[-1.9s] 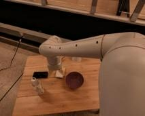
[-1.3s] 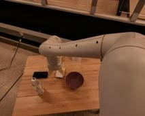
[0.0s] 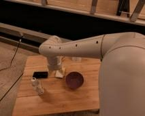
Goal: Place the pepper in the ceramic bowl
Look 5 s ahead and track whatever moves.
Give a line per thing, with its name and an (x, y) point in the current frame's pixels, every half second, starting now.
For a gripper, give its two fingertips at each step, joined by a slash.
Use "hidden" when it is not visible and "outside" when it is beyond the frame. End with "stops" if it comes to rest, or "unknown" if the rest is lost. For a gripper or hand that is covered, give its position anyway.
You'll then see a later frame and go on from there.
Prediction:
robot's right gripper: (51, 76)/(65, 75) (51, 76)/(65, 75) (51, 76)/(65, 75) (54, 76)/(68, 74) (58, 71)/(69, 68) (56, 67)/(67, 64) (56, 64)/(66, 60) (55, 62)/(64, 58) (55, 62)/(63, 58) (54, 62)/(62, 58) (53, 63)/(60, 58)

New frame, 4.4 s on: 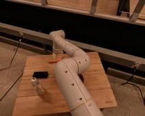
robot's right gripper: (54, 62)/(62, 57) (53, 63)/(61, 58) (53, 64)/(60, 59) (52, 64)/(60, 59) stops

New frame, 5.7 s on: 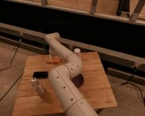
orange pepper: (54, 61) (54, 62) (53, 62) (52, 62) (53, 62) (54, 60) (56, 57) (58, 58) (67, 82) (70, 94) (65, 85)
robot's right gripper: (51, 64)/(60, 60) (51, 65)/(59, 61) (51, 65)/(56, 61) (53, 63)/(54, 62) (54, 62)/(55, 62) (56, 60)/(56, 59) (58, 58)/(58, 57) (59, 58)/(59, 57) (69, 82)/(69, 81) (74, 99)/(74, 98) (67, 87)/(67, 86)

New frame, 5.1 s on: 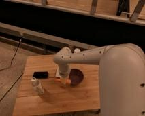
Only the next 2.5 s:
orange pepper: (64, 81) (64, 74) (67, 73) (69, 72) (71, 74) (72, 75)
robot's right gripper: (65, 82)/(66, 81) (65, 75)/(66, 74) (68, 75)/(68, 74) (70, 73)/(70, 73) (73, 75)/(73, 74) (73, 78)/(75, 74)

